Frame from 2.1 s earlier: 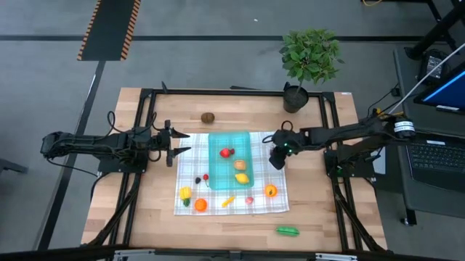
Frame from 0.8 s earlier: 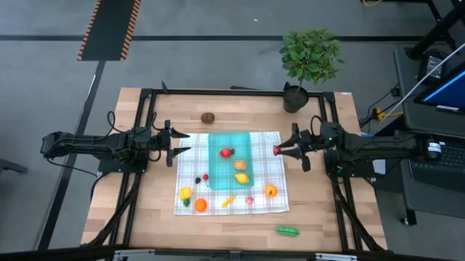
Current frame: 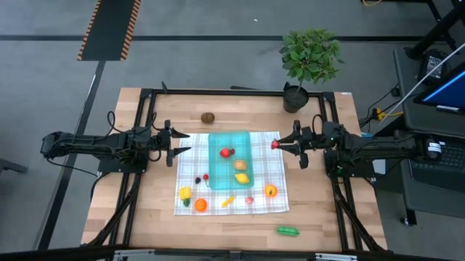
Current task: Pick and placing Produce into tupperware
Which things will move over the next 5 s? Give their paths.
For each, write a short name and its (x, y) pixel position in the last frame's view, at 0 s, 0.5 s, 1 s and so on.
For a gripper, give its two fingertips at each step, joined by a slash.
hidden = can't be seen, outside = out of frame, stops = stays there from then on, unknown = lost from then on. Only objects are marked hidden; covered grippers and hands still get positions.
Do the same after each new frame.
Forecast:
red strawberry: (275, 144) (267, 142) (248, 141) (240, 145) (237, 148) (239, 149) (240, 150) (239, 151) (241, 152) stops
robot's right gripper: (277, 147)/(277, 143) (269, 144)/(269, 140) (251, 143)/(250, 139) (243, 147)/(242, 143) (240, 151)/(240, 147) (243, 151)/(243, 148) (242, 152)/(242, 148) (241, 151)/(241, 148) (240, 150)/(240, 143) (237, 140)/(236, 132) (255, 139)/(255, 130)

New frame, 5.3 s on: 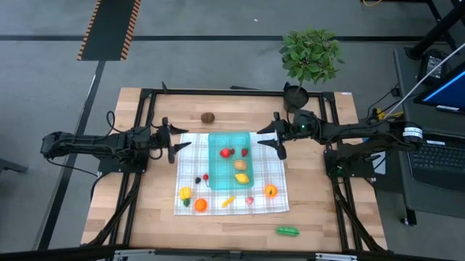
robot's left gripper: (189, 132)/(191, 142) (187, 123)/(192, 138) (190, 109)/(197, 124) (198, 95)/(203, 109) (199, 98)/(201, 112) (203, 102)/(203, 115) (202, 101)/(203, 115) (203, 103)/(205, 116) (206, 111)/(207, 124) stops
robot's right gripper: (258, 142)/(257, 133) (258, 133)/(258, 124) (259, 131)/(259, 123) (260, 134)/(259, 125) stops

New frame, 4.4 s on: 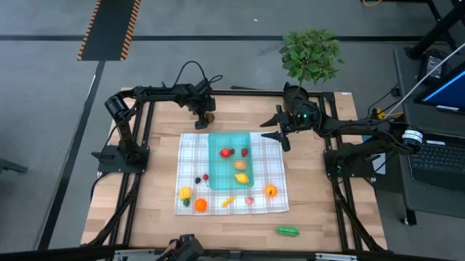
brown kiwi: (208, 117) (208, 117) (208, 117) (207, 115) (204, 112) (199, 109) (184, 113) (179, 121) (178, 129) (178, 134) (181, 134)
robot's left gripper: (208, 112)/(208, 125) (208, 113)/(208, 126) (207, 114)/(208, 124) (206, 114)/(207, 123) (206, 108)/(207, 117) (203, 104)/(203, 114) (187, 109)/(188, 120) (177, 118)/(178, 129) (181, 126)/(180, 137) (183, 132)/(183, 143) (185, 130)/(187, 140)

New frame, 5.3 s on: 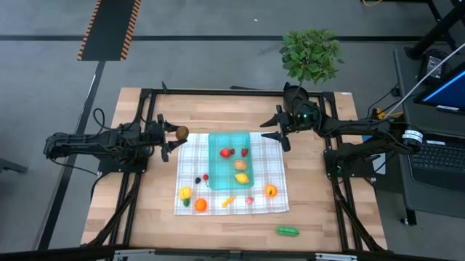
brown kiwi: (182, 133) (187, 134) (197, 136) (206, 139) (212, 143) (215, 144) (217, 145) (222, 152) (224, 161) stops
robot's left gripper: (186, 129)/(188, 140) (191, 130)/(193, 140) (202, 134)/(203, 145) (210, 135)/(211, 146) (213, 140)/(213, 150) (216, 141)/(215, 151) (218, 140)/(217, 150) (223, 150)/(222, 160) (223, 157)/(222, 167) (224, 156)/(223, 168) (215, 142)/(213, 156)

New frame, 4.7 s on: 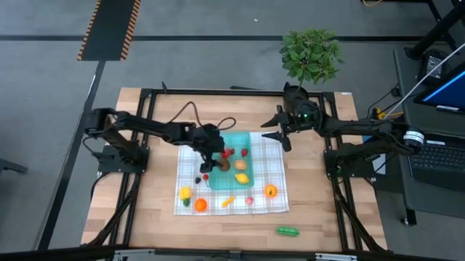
robot's left gripper: (225, 153)/(223, 165) (205, 140)/(203, 154) (189, 139)/(188, 153) stops
robot's right gripper: (262, 135)/(261, 127) (276, 145)/(274, 136) (287, 152)/(285, 143) (291, 164)/(289, 156) (291, 178)/(288, 170) (284, 188)/(283, 179) (274, 195)/(274, 186) (272, 194)/(272, 185) (271, 197)/(272, 180) (272, 197)/(274, 180) (271, 201)/(273, 184)

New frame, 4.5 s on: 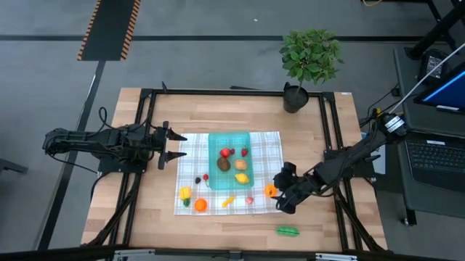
orange peach: (270, 191) (270, 191) (270, 191) (270, 191) (270, 191) (269, 190) (268, 189) (271, 181) (278, 170) stops
robot's right gripper: (272, 197)/(274, 180) (271, 201)/(273, 184) (267, 201)/(270, 184) (270, 199)/(272, 184) (269, 199)/(271, 186) (268, 199)/(270, 187) (267, 196)/(269, 185) (267, 189)/(269, 178) (276, 173)/(279, 163) (273, 174)/(274, 163) (275, 175)/(274, 163)

